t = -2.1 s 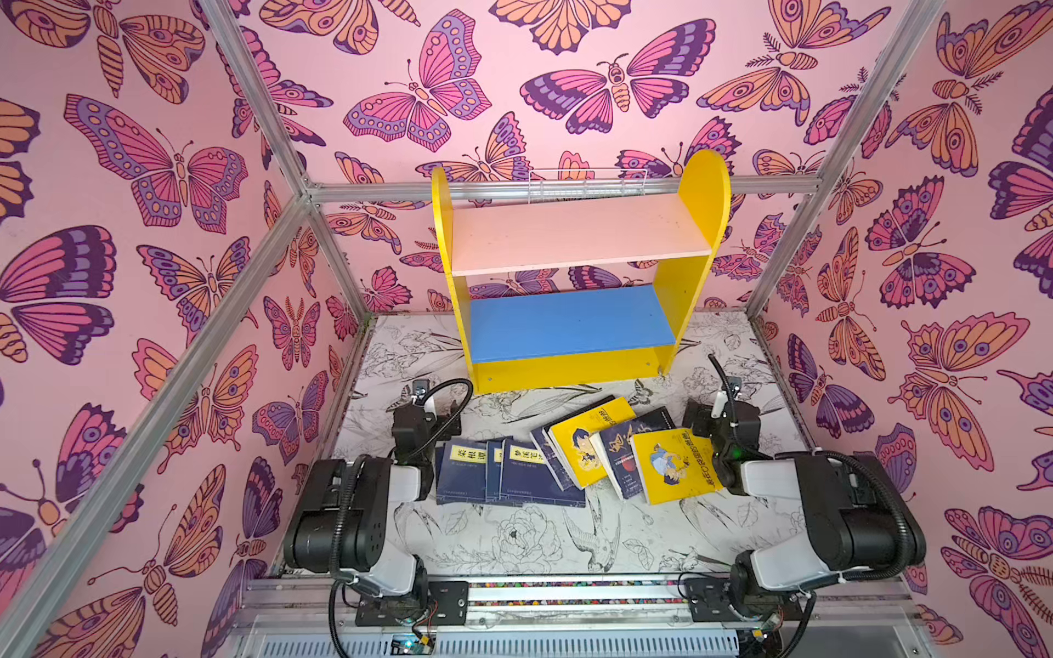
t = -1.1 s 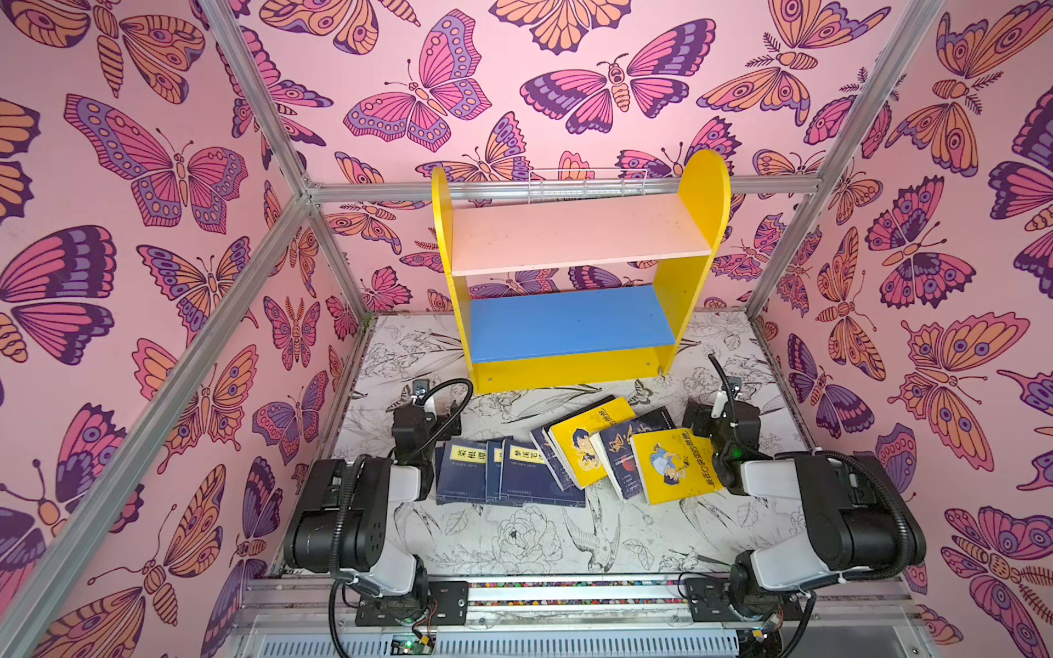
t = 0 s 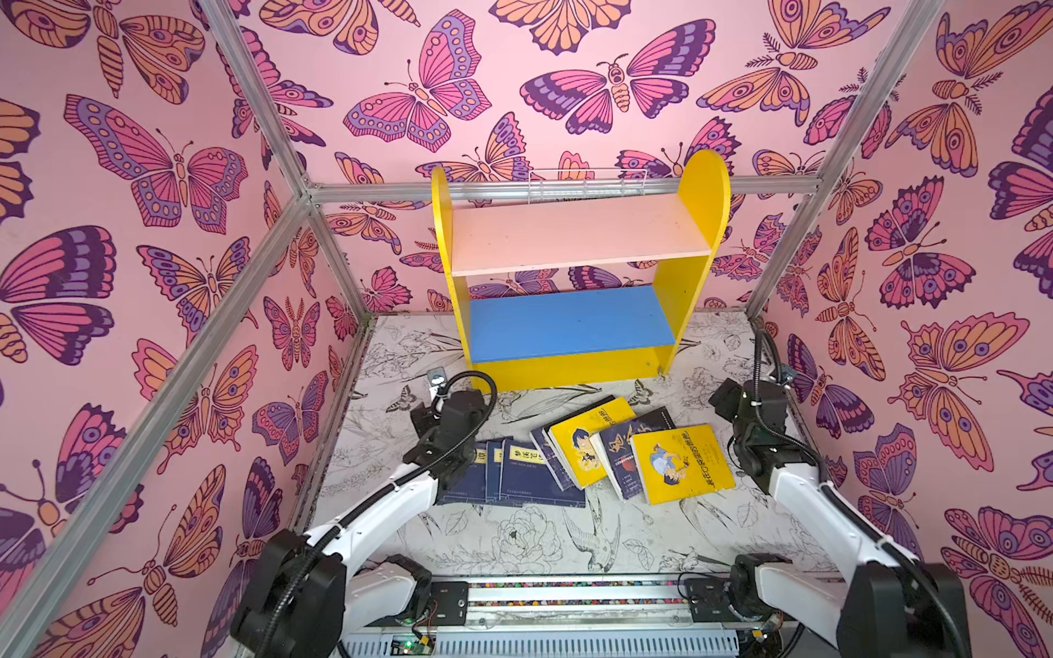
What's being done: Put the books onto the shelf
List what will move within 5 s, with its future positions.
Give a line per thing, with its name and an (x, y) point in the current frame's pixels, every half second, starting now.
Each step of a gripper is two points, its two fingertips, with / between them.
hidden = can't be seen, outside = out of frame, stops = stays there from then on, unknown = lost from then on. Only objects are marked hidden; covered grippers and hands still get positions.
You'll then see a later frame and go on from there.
yellow cartoon book: (681, 464) (681, 464) (663, 450) (645, 437) (639, 429) (638, 423) (638, 417) (632, 407) (620, 373) (621, 328) (631, 323)
yellow cartoon book: (599, 441) (599, 441) (597, 439) (594, 438) (590, 436) (588, 435) (585, 434) stops
left gripper: (451, 405)/(484, 410) (574, 401)/(584, 419) (600, 407)/(608, 425) (625, 413)/(632, 430) (616, 411)/(620, 427) (607, 410)/(607, 426) (603, 409)/(602, 426) (595, 399)/(583, 421) (554, 392)/(542, 415) (511, 400)/(521, 416) (512, 400)/(522, 416)
right gripper: (716, 392)/(717, 410) (708, 457)/(722, 475) (678, 444)/(695, 464) (648, 430)/(667, 453) (638, 420)/(659, 445) (648, 417)/(664, 441) (651, 416)/(664, 432) (642, 412)/(653, 421) (627, 380)/(633, 389) (619, 338)/(624, 348) (623, 334)/(626, 345)

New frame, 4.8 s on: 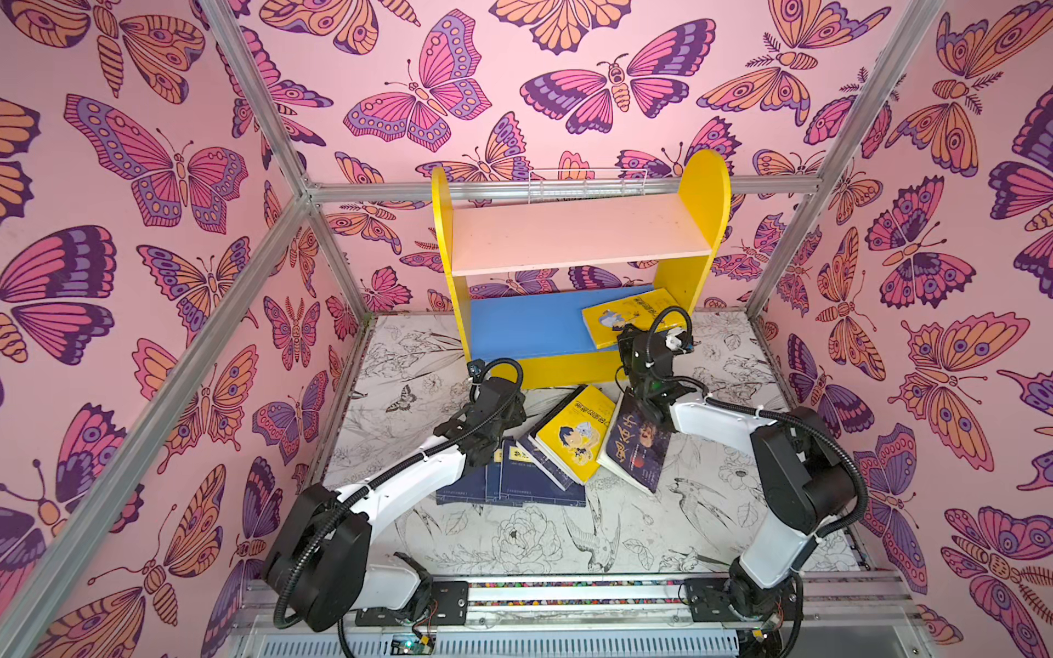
dark purple portrait book: (635, 439) (635, 439) (635, 439) (635, 439) (635, 439) (635, 439) (635, 439) (632, 437) (616, 425) (603, 415) (601, 415)
left gripper: (512, 400)/(522, 416) (512, 400)/(522, 416) (515, 402)/(524, 419) (519, 404)/(527, 422) (524, 407)/(531, 425) (557, 397)/(546, 424) (598, 400)/(586, 431) (620, 405)/(614, 439) (600, 402)/(594, 434) (578, 401)/(575, 428) (576, 401)/(574, 428)
right gripper: (622, 332)/(625, 342) (623, 336)/(627, 349) (621, 337)/(626, 350) (618, 336)/(624, 350) (615, 336)/(622, 350) (618, 338)/(626, 353) (645, 378)/(649, 396) (651, 428)/(659, 443) (624, 430)/(639, 443) (613, 420)/(627, 433) (612, 418)/(625, 429)

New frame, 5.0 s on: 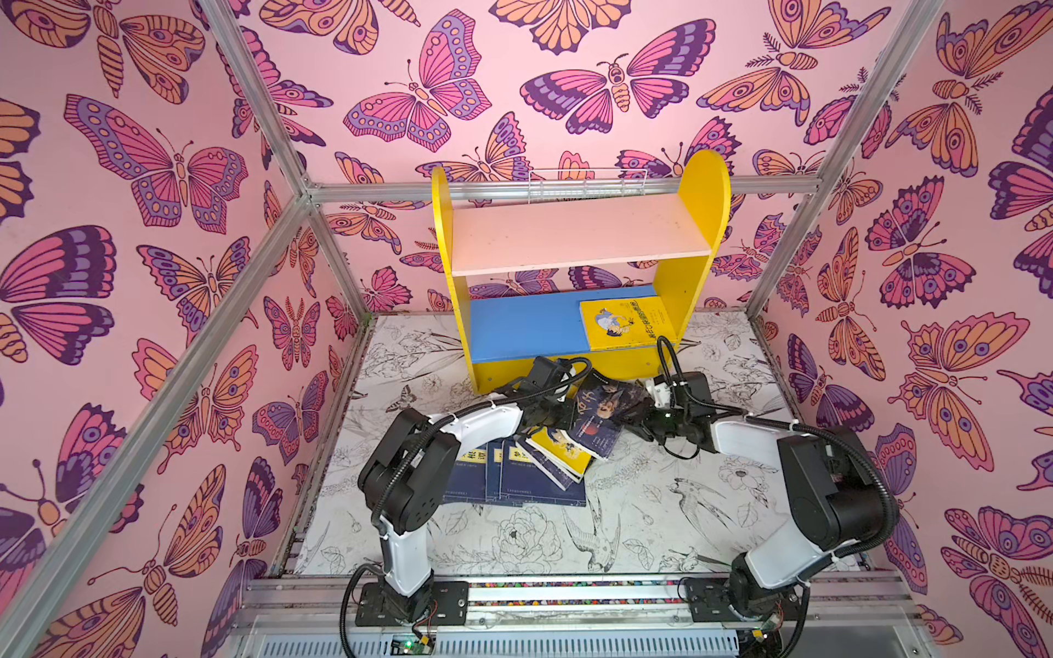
dark purple portrait book: (601, 415) (602, 416) (596, 413) (593, 355) (625, 308) (627, 317) stops
left gripper: (576, 401)/(574, 428) (575, 403)/(572, 429) (568, 409)/(569, 432) (549, 396)/(547, 417) (538, 396)/(536, 416) stops
right gripper: (612, 418)/(625, 429) (615, 415)/(627, 425) (615, 411)/(624, 420) (613, 359)/(622, 368) (633, 324)/(638, 336) (627, 329)/(630, 341) (628, 333)/(631, 346) (635, 338)/(641, 353) (625, 338)/(631, 352) stops

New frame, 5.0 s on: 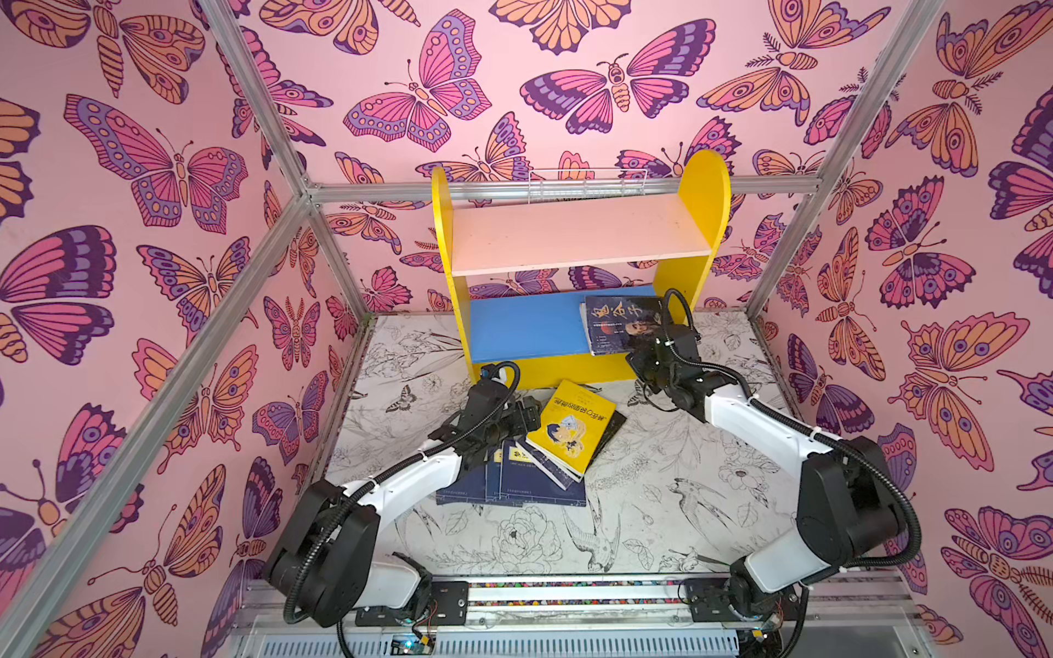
yellow cartoon book: (571, 429) (571, 429) (571, 429) (571, 429) (571, 428) (574, 429) (574, 429) (576, 414) (578, 396) (586, 374) (611, 337)
left gripper: (538, 401)/(536, 423) (538, 401)/(538, 424) (538, 401)/(538, 424) (547, 404)/(552, 429) (554, 413)/(557, 435) (549, 415)/(548, 437) (548, 413)/(546, 436) (543, 407)/(542, 429) (538, 400)/(537, 422) stops
right gripper: (629, 344)/(632, 360) (622, 342)/(625, 357) (622, 338)/(624, 353) (626, 354)/(626, 368) (600, 403)/(614, 416) (598, 411)/(615, 423) (603, 418)/(618, 430) (602, 407)/(615, 417) (599, 392)/(612, 401) (603, 374)/(613, 383) (623, 345)/(629, 356)

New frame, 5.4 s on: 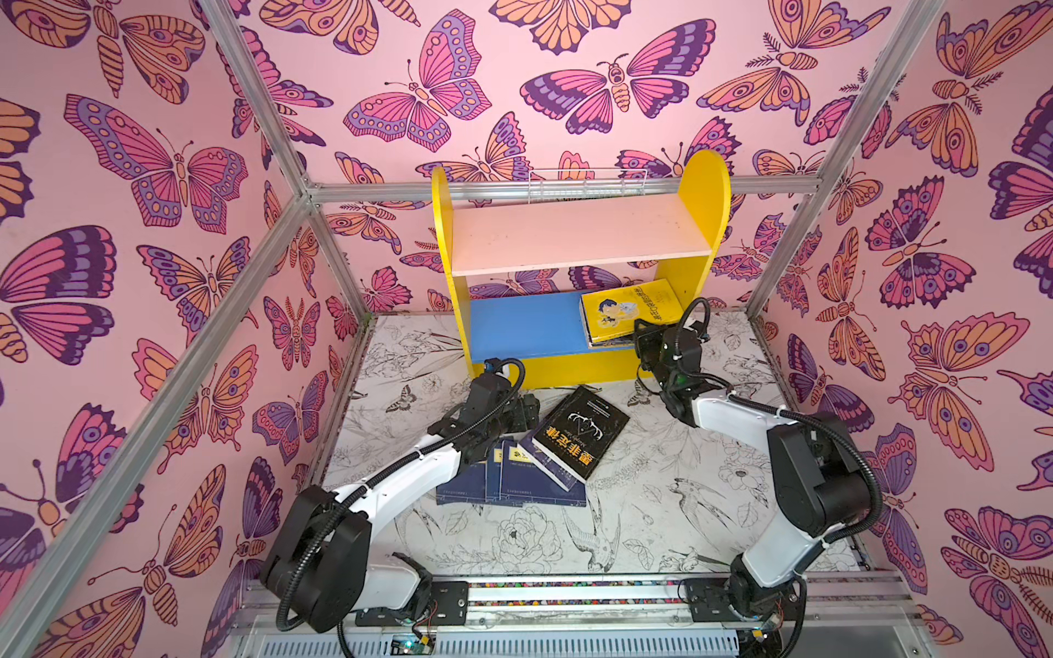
right gripper: (638, 324)/(640, 336) (633, 323)/(637, 339) (633, 330)/(639, 348) (629, 338)/(636, 355) (621, 342)/(629, 357) (619, 341)/(627, 356) (619, 338)/(627, 354) (619, 335)/(627, 352) (621, 332)/(628, 349) (624, 339)/(631, 355) (626, 372)/(632, 388)

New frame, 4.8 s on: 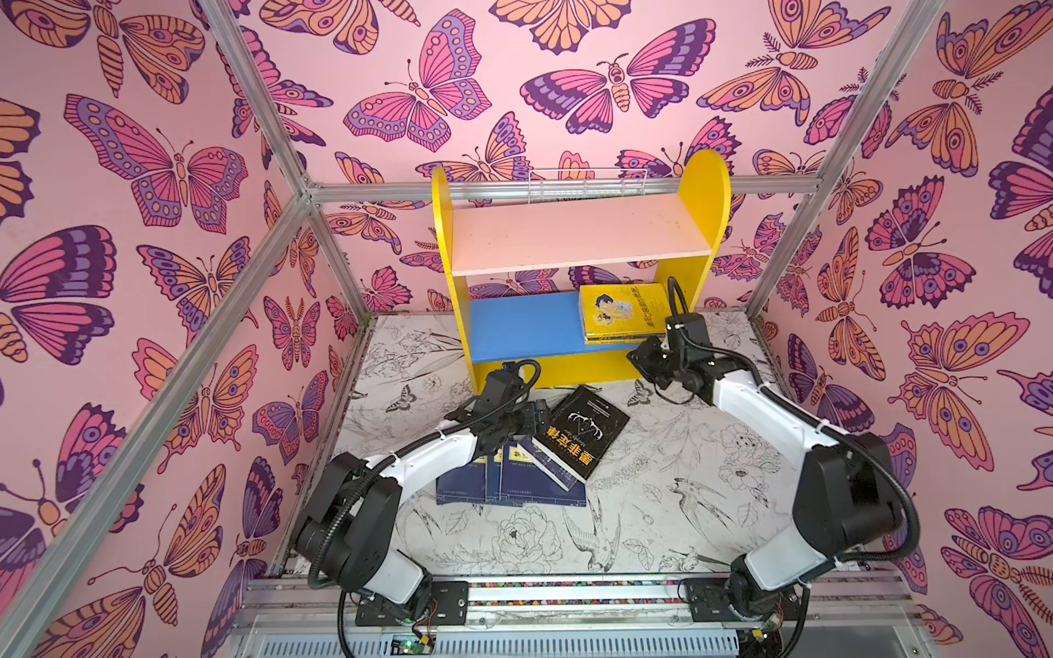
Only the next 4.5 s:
black book with orange title: (581, 433) (581, 433) (579, 429) (571, 427) (565, 415) (591, 352) (617, 303) (627, 299) (630, 309) (629, 314)
left gripper: (546, 406)/(543, 429) (563, 410)/(556, 433) (553, 411)/(545, 433) (550, 411)/(542, 432) (538, 400)/(534, 421) (528, 395)/(528, 417) stops
right gripper: (629, 352)/(635, 367) (622, 411)/(625, 431) (612, 421)/(622, 436) (598, 407)/(610, 422) (593, 396)/(602, 407) (613, 355)/(619, 366) (631, 320)/(635, 332) (640, 314)/(641, 328) (650, 318)/(652, 335) (649, 319)/(652, 337)

